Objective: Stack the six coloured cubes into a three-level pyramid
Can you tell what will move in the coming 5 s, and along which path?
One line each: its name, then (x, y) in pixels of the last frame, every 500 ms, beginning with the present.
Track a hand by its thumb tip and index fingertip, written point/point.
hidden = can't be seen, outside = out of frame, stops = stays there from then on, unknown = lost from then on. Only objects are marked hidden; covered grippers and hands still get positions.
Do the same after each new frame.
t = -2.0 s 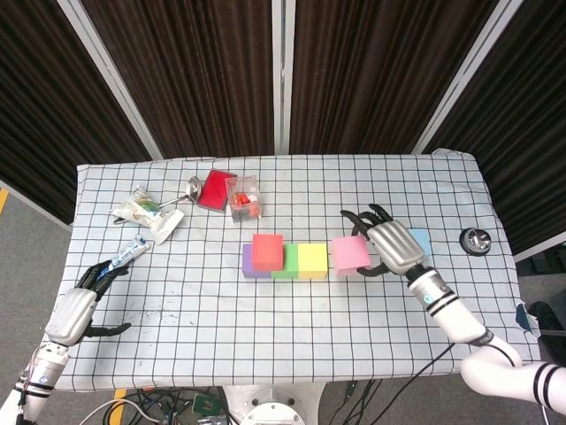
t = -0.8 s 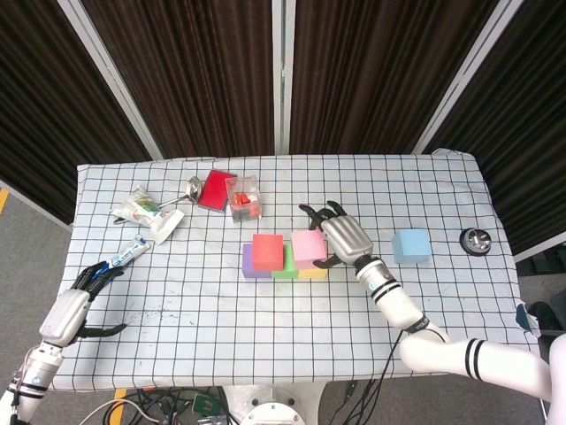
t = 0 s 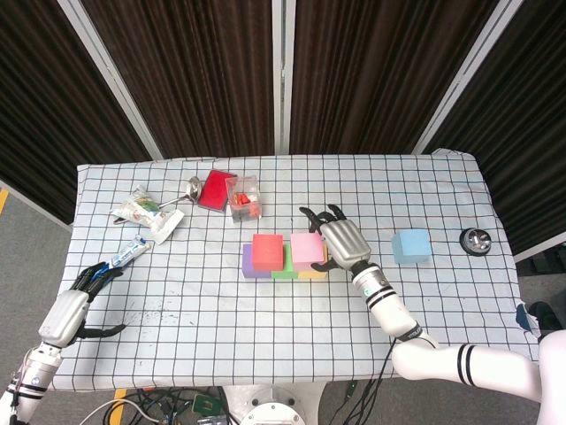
left robot hand: (125, 326)/(122, 269) (124, 327)/(121, 270) (123, 327)/(120, 270) (122, 327)/(120, 270) (122, 327)/(119, 270) (122, 327)/(119, 270) (122, 328)/(119, 271) (122, 328)/(119, 270) (124, 327)/(122, 270) (131, 327)/(130, 270) (135, 328)/(136, 272)
right robot hand: (311, 265)/(300, 208) (308, 267)/(298, 210) (306, 264)/(296, 207) (304, 264)/(294, 208) (303, 265)/(293, 209) (302, 265)/(292, 209) (302, 265)/(292, 208) (302, 265)/(293, 209) (305, 269)/(294, 212) (366, 262)/(357, 204) (416, 267)/(408, 212)

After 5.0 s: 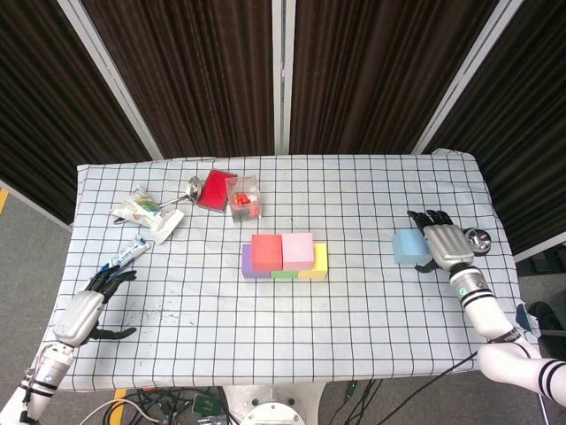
light blue cube: (411, 246) (411, 246) (409, 243) (372, 229) (331, 218) (288, 237) (285, 240) (280, 241) stops
left robot hand: (135, 328)/(136, 272) (140, 330)/(141, 274) (143, 330)/(146, 274) (141, 328)/(142, 270) (138, 326)/(137, 268) (136, 324)/(135, 266) (136, 324)/(134, 266) (135, 325)/(133, 267) (131, 323)/(128, 266) stops
right robot hand: (416, 267)/(408, 212) (426, 264)/(417, 212) (412, 254)/(402, 204) (379, 243)/(372, 182) (337, 234)/(322, 168) (293, 250)/(275, 187) (289, 253)/(271, 192) (282, 254)/(267, 193) (279, 254)/(263, 194) stops

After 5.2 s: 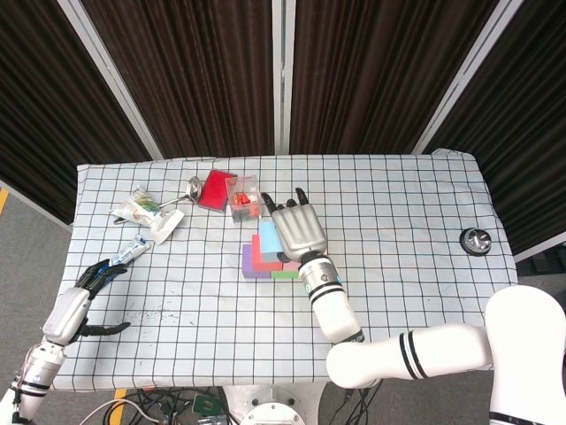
right robot hand: (278, 254)/(262, 194) (276, 253)/(261, 194) (276, 255)/(260, 197) (281, 257)/(265, 191) (297, 257)/(279, 192) (296, 257)/(278, 194) (290, 256)/(274, 192) (286, 253)/(273, 188) (285, 254)/(274, 189) (287, 257)/(276, 192) (291, 255)/(282, 189)

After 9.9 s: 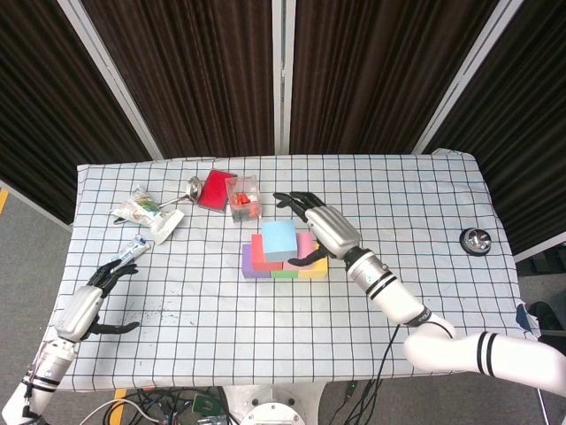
right robot hand: (288, 261)/(273, 195) (279, 259)/(265, 194) stops

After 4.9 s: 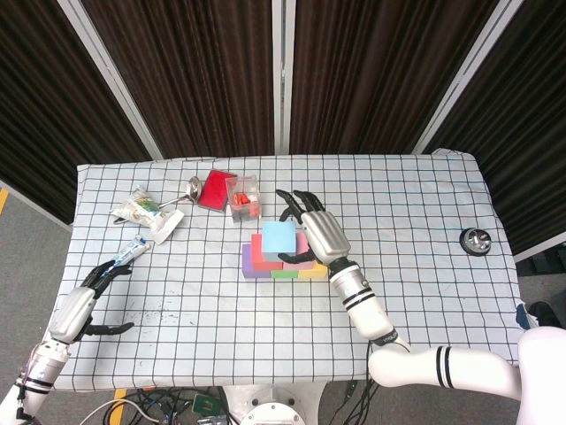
left robot hand: (134, 323)/(130, 267) (134, 323)/(130, 267) (134, 323)/(130, 266) (134, 323)/(131, 266) (134, 323)/(131, 266) (134, 323)/(131, 266) (134, 323)/(130, 267) (134, 323)/(130, 267) (138, 321)/(135, 265) (162, 311)/(161, 256) (201, 291)/(197, 238)
right robot hand: (279, 255)/(276, 190) (280, 253)/(279, 189) (281, 253)/(279, 189) (281, 253)/(278, 189) (281, 252)/(278, 189) (281, 255)/(277, 191) (280, 254)/(276, 191) (280, 256)/(276, 193) (285, 259)/(281, 193) (313, 252)/(317, 177) (354, 246)/(371, 166)

